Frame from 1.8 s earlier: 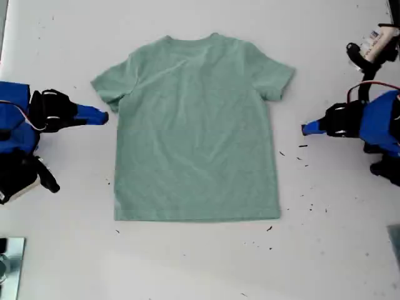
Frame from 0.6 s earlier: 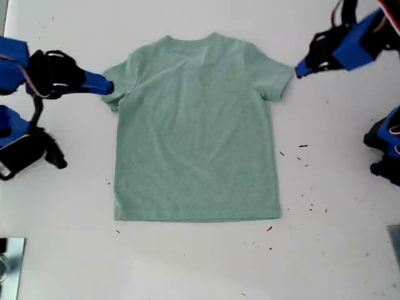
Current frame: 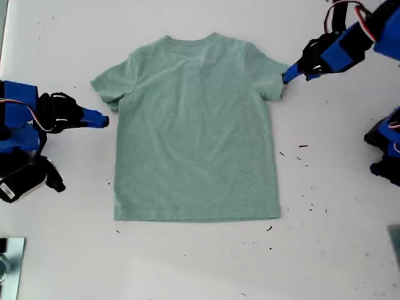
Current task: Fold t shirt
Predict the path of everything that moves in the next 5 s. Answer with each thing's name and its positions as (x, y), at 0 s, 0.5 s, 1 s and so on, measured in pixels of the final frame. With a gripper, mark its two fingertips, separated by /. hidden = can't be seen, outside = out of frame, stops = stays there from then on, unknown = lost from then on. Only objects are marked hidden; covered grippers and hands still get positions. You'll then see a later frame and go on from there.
green t-shirt: (195, 127) (197, 127) (225, 129) (221, 128) (216, 127) (213, 127) stops
robot's left gripper: (101, 120)/(101, 120) (103, 122)/(103, 122) (103, 123)/(103, 123) (103, 123)/(103, 123) (103, 120)/(103, 120) (102, 119)/(102, 119) (102, 100)/(102, 100) (144, 58)/(162, 59) (134, 54)/(151, 55) (139, 51)/(139, 51) (199, 60)/(199, 60)
robot's right gripper: (306, 63)/(290, 63) (294, 63)/(280, 63) (321, 59)/(320, 59) (240, 50)/(239, 50) (242, 55)/(215, 57) (315, 106)/(312, 106) (314, 113)/(312, 112) stops

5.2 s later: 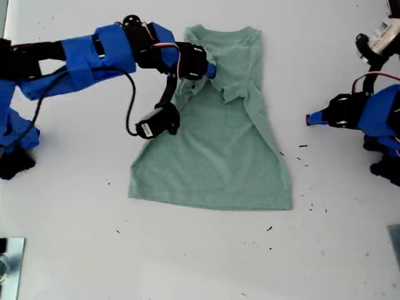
green t-shirt: (214, 128) (214, 128) (214, 128) (214, 128) (214, 128) (214, 128) (217, 127) (223, 124) (217, 122) stops
robot's left gripper: (210, 69)/(212, 70) (159, 43)/(167, 43) (104, 131)/(104, 131) stops
robot's right gripper: (313, 115)/(311, 115) (312, 116)/(309, 116) (314, 117)/(312, 117) (309, 118)/(306, 118) (283, 153)/(264, 162) (304, 159)/(284, 166) (289, 160)/(285, 162) (273, 147)/(270, 148) (238, 150)/(224, 153) (238, 154)/(212, 161) (305, 125)/(302, 125)

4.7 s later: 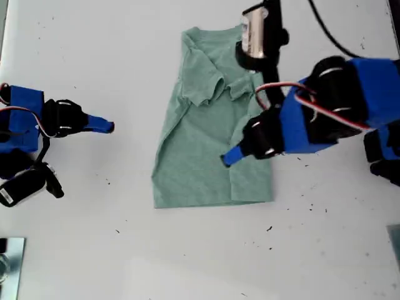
green t-shirt: (216, 121) (216, 121) (216, 121) (216, 121) (216, 121) (216, 121) (209, 124) (213, 124) (225, 124) stops
robot's left gripper: (105, 129)/(105, 129) (105, 129)/(105, 129) (111, 131)/(111, 131) (143, 176)/(143, 177) (140, 161)/(163, 169) (155, 152)/(163, 154) (151, 147)/(151, 147) (199, 143)/(199, 143) (233, 159)/(246, 165) (222, 159)/(232, 166) (114, 138)/(114, 138)
robot's right gripper: (252, 144)/(231, 150) (320, 131)/(318, 131) (317, 132)/(315, 132) (315, 130)/(313, 131) (312, 131)/(310, 132) (311, 134)/(309, 135) (311, 136)/(309, 136) stops

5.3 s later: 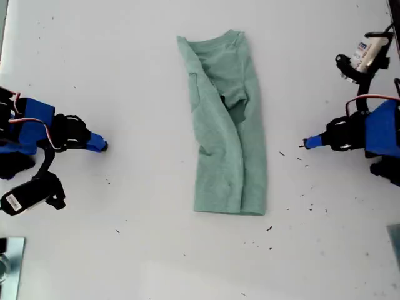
green t-shirt: (227, 124) (227, 124) (227, 124) (227, 124) (227, 124) (222, 124) (213, 127) (204, 132) (204, 117) (205, 105) (205, 104)
robot's left gripper: (97, 146)/(98, 146) (123, 149)/(123, 149) (182, 213)/(188, 217) (201, 200)/(218, 211) (196, 182)/(211, 190) (172, 179)/(173, 180) (183, 188)/(183, 188) (180, 216)/(181, 216) (198, 121)/(198, 121) (182, 38)/(199, 35) (136, 34)/(143, 32)
robot's right gripper: (311, 139)/(309, 140) (315, 135)/(313, 136) (264, 170)/(251, 174) (265, 180)/(242, 189) (264, 182)/(246, 189) (252, 184)/(250, 185) (241, 189)/(240, 189) (235, 187)/(234, 188) (226, 109)/(225, 110) (256, 44)/(232, 42) (304, 64)/(292, 61)

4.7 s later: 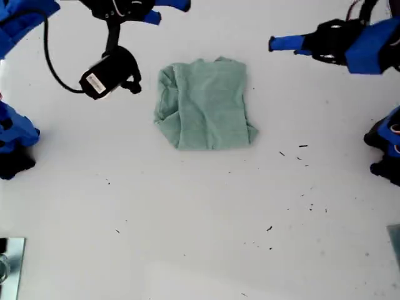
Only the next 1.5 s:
robot's left gripper: (161, 18)/(178, 12) (123, 86)/(123, 86) (104, 122)/(105, 121) (103, 117)/(106, 115)
robot's right gripper: (293, 36)/(275, 32) (303, 89)/(300, 89) (308, 125)/(306, 124) (308, 125)/(306, 126)

